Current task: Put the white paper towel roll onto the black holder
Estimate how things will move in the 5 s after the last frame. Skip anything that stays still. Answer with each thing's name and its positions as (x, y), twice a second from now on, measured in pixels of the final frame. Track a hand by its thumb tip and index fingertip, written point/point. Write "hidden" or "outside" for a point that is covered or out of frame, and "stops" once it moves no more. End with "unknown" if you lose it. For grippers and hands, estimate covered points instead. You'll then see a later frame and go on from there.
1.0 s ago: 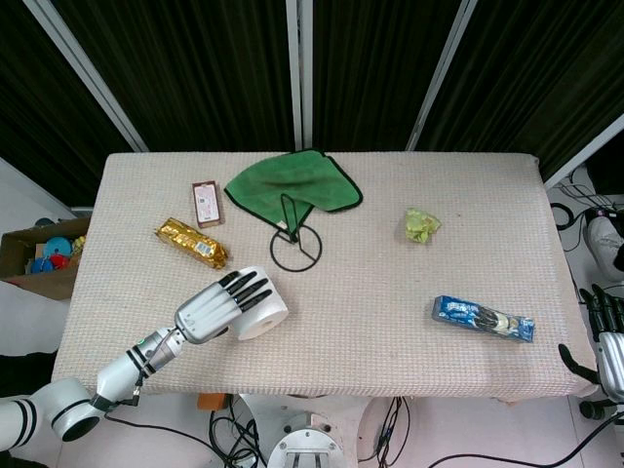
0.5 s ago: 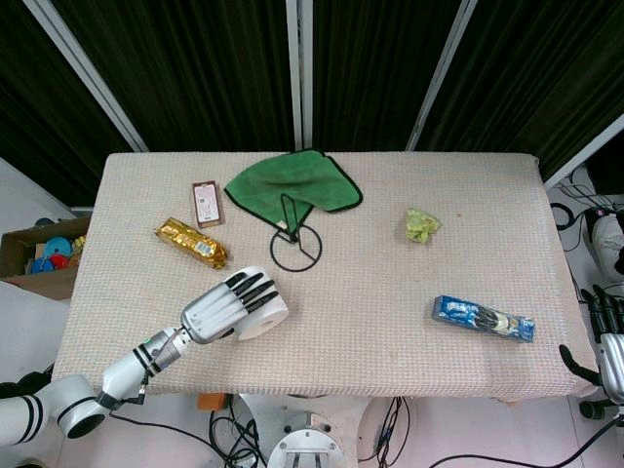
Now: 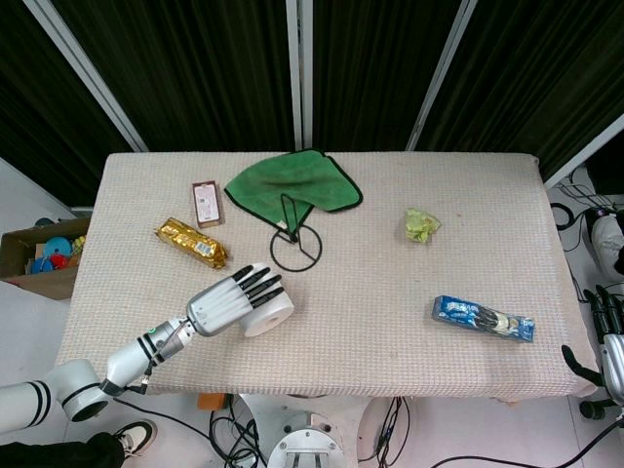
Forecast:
white paper towel roll: (258, 299) (254, 301) (255, 301) (259, 294) (194, 217) (194, 170) (249, 169) (264, 175) (275, 187) (283, 198) (290, 209)
left robot hand: (244, 318)/(252, 267) (245, 323)/(258, 272) (243, 322)/(258, 272) (241, 316)/(249, 260) (199, 256)/(173, 182) (201, 201)/(156, 151) (255, 197)/(214, 151) (272, 203)/(232, 152) (284, 217)/(247, 158) (292, 228)/(262, 163) (296, 238)/(272, 171)

